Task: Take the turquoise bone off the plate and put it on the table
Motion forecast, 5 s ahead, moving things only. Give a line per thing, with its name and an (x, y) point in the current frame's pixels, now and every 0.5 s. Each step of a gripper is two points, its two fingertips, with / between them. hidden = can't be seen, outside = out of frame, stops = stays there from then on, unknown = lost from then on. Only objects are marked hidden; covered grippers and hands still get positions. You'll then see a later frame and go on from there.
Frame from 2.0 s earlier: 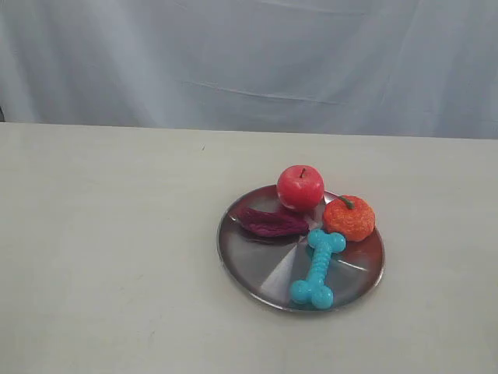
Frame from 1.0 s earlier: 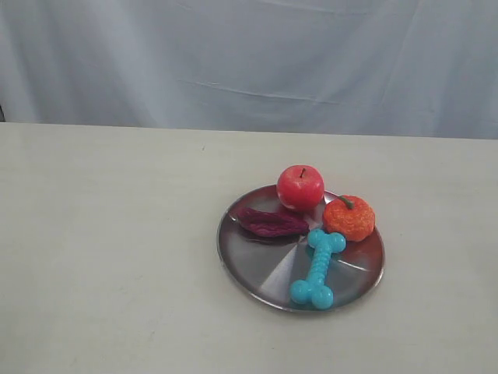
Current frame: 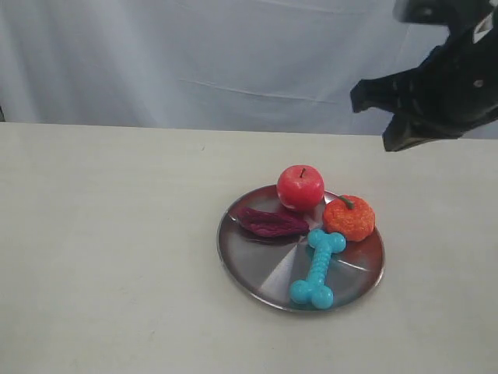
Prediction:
turquoise toy bone: (318, 269) (318, 269) (318, 269) (320, 233) hidden hidden (465, 198) (432, 244) (420, 264) stops
red apple: (300, 188) (300, 188) (300, 188) (286, 188) stops
orange toy pumpkin: (349, 218) (349, 218) (349, 218) (337, 211) (333, 209) stops
purple sweet potato: (272, 223) (272, 223) (272, 223) (265, 227) stops
black robot gripper: (387, 149)/(406, 145) (317, 235)/(357, 231) (300, 273)/(338, 270) (305, 239)/(332, 236) outside outside (452, 207)/(479, 207) (420, 251)/(445, 252) (403, 262)/(435, 266) (453, 150)/(483, 150) outside

